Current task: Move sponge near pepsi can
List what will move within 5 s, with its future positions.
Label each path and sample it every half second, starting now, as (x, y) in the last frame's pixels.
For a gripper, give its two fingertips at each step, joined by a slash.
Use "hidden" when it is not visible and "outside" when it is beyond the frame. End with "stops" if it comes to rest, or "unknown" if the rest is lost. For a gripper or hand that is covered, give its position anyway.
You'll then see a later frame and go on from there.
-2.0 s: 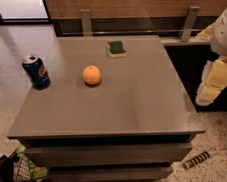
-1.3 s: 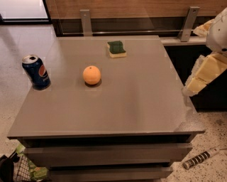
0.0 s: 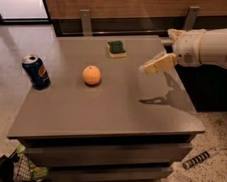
robot gripper: (141, 70)/(169, 31) (141, 66)/(171, 30) (137, 64)/(167, 31) (128, 59)/(157, 32) (120, 55)/(147, 33) (114, 58)/(139, 37) (110, 60)/(133, 42) (109, 57)/(122, 45) (109, 55)/(117, 46) (108, 54)/(115, 46) (108, 54)/(113, 46)

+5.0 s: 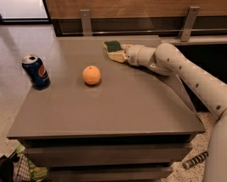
green and yellow sponge: (113, 48) (119, 43) (124, 38) (129, 34) (129, 32) (122, 32) (109, 35) (93, 50) (76, 65) (63, 78) (56, 85)
robot gripper: (108, 54)/(113, 46) (113, 50)/(118, 41) (118, 46)/(124, 36) (124, 42)/(129, 32) (124, 40)/(129, 29) (117, 41)/(122, 29) (105, 46)/(110, 31) (88, 62)/(93, 46) (71, 78)/(77, 61) (58, 91)/(64, 73) (52, 98)/(58, 80)

